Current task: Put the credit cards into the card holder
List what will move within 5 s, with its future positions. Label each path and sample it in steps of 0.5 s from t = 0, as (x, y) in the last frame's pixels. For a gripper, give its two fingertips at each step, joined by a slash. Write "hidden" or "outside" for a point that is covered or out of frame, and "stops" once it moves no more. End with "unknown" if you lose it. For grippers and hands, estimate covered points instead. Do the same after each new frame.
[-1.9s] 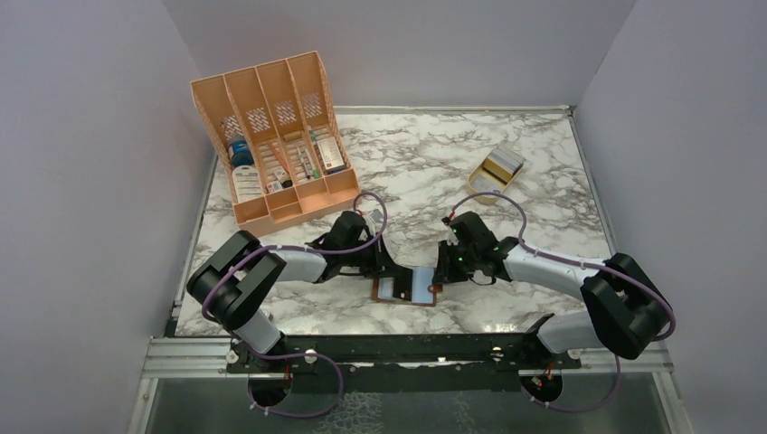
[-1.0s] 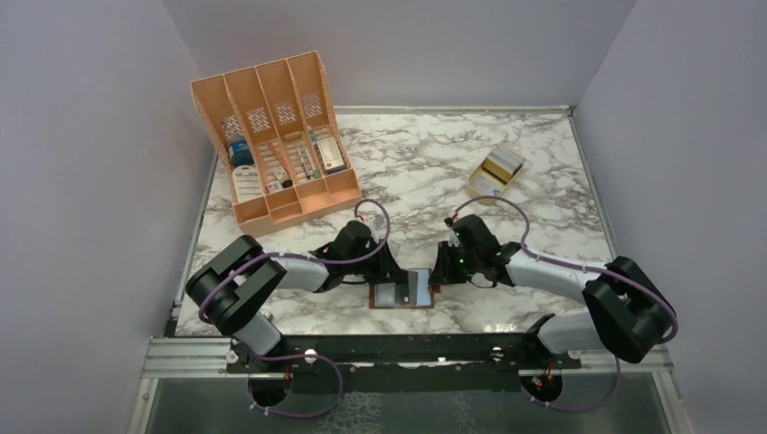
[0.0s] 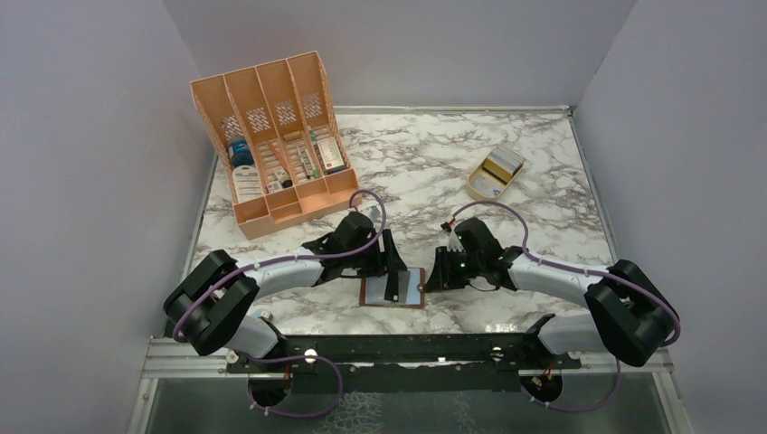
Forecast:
dark grey credit card: (397, 287) (398, 288) (404, 289) (408, 289) (413, 286) (413, 285) (412, 285) (412, 285) (412, 285) (412, 285) (419, 284)
robot's left gripper: (386, 271)/(405, 268) (389, 276)/(407, 272) (395, 283)/(412, 278) (401, 281)/(418, 276) (390, 265)/(411, 260) (370, 272)/(392, 265) (379, 268)/(398, 262) (378, 271)/(398, 265) (376, 272)/(397, 266) (383, 274)/(402, 267) (395, 275)/(413, 268)

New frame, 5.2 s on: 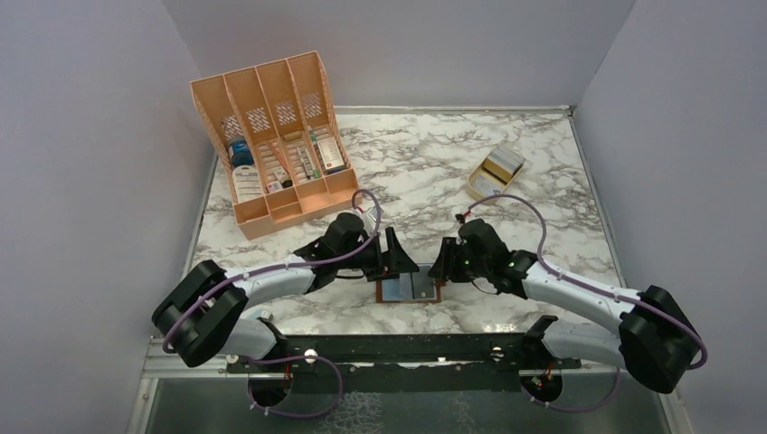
gold credit card: (497, 169) (497, 169) (497, 169) (497, 169) hidden hidden hidden hidden hidden hidden (479, 176)
robot's left gripper: (401, 274)/(418, 268) (414, 274)/(431, 269) (399, 273)/(419, 270) (362, 253)/(388, 257) (349, 248)/(376, 256) (344, 247)/(371, 255) (342, 246)/(370, 254) (341, 246)/(369, 254) (341, 246)/(369, 253) (341, 248)/(370, 255) (352, 259)/(374, 263)
robot's right gripper: (430, 272)/(441, 273) (441, 241)/(459, 242) (441, 214)/(462, 211) (461, 179)/(480, 171) (487, 164)/(505, 153) (496, 164)/(512, 154) (493, 168)/(510, 157) (497, 165)/(509, 157) (500, 162)/(507, 158) (498, 160)/(500, 159) (486, 162)/(488, 162)

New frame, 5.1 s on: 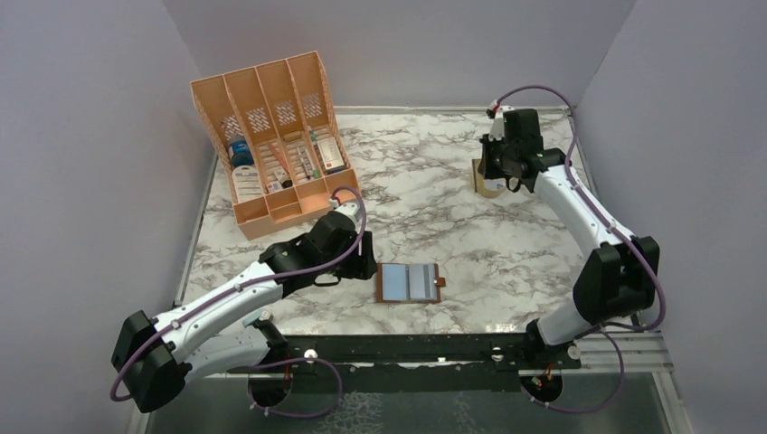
gold credit card: (479, 176) (461, 208) (443, 240) (426, 272) (420, 273) (415, 273) (413, 273) (411, 280) stops
robot's left gripper: (356, 264)/(376, 267) (370, 273)/(383, 274) (384, 279)/(384, 279) (383, 283)/(383, 283) (381, 287)/(381, 287) stops
robot's right gripper: (480, 170)/(481, 170) (455, 225)/(456, 225) (446, 250)/(447, 251) (431, 264)/(432, 264) (420, 266)/(421, 266) (418, 265)/(419, 266) (418, 267)/(419, 267) (416, 274)/(417, 275) (413, 276)/(414, 276) stops

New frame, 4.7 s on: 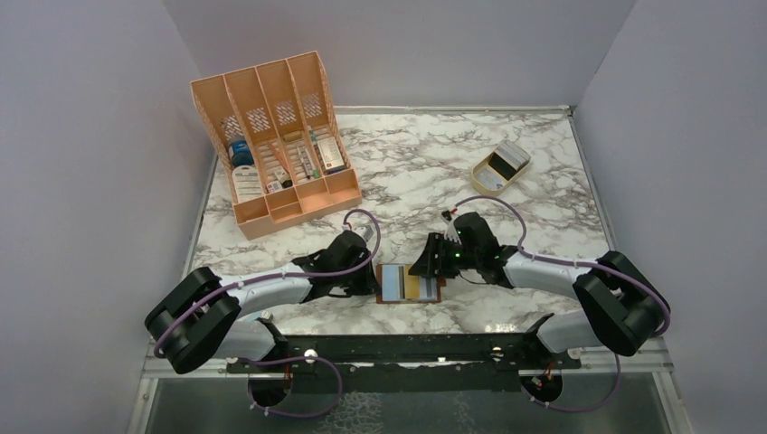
robot's left gripper: (380, 289)/(380, 289) (380, 289)/(380, 289) (380, 289)/(380, 289) (380, 289)/(380, 289) (379, 289)/(380, 289) (366, 270)/(393, 271) (355, 256)/(386, 263) (345, 252)/(377, 263) stops
robot's right gripper: (410, 272)/(421, 274) (405, 276)/(416, 278) (397, 280)/(408, 281) (394, 280)/(404, 281) (395, 274)/(406, 274) (401, 219)/(415, 214) (462, 158)/(477, 154) (493, 158)/(508, 153) (497, 162)/(510, 155) (501, 158)/(510, 153) (504, 156)/(509, 153)

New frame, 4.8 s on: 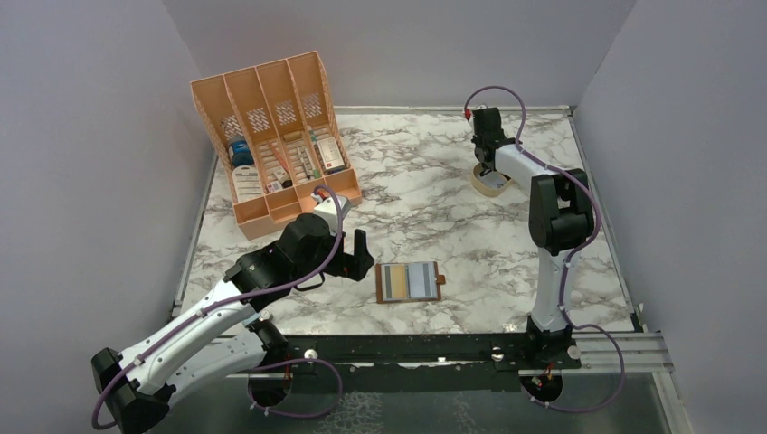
black credit card: hidden hidden hidden hidden (469, 198) (434, 238) (426, 247) (422, 253) (418, 258) (404, 265) (397, 273)
robot's left gripper: (340, 249)/(372, 260) (339, 249)/(372, 259) (338, 248)/(371, 257) (338, 247)/(371, 256) (351, 244)/(380, 247) (374, 248)/(395, 247) (398, 248)/(408, 246) (410, 243)/(411, 243) (411, 245)/(411, 245) (395, 256)/(395, 255) (390, 263)/(390, 263)
robot's right gripper: (503, 157)/(509, 153) (504, 155)/(508, 153) (504, 156)/(505, 156) (501, 159)/(502, 159) (470, 192)/(471, 192) (444, 229)/(444, 229) (436, 239)/(436, 239) (433, 242)/(433, 242) (432, 247)/(433, 247) (433, 251)/(440, 252) (432, 262)/(440, 263)

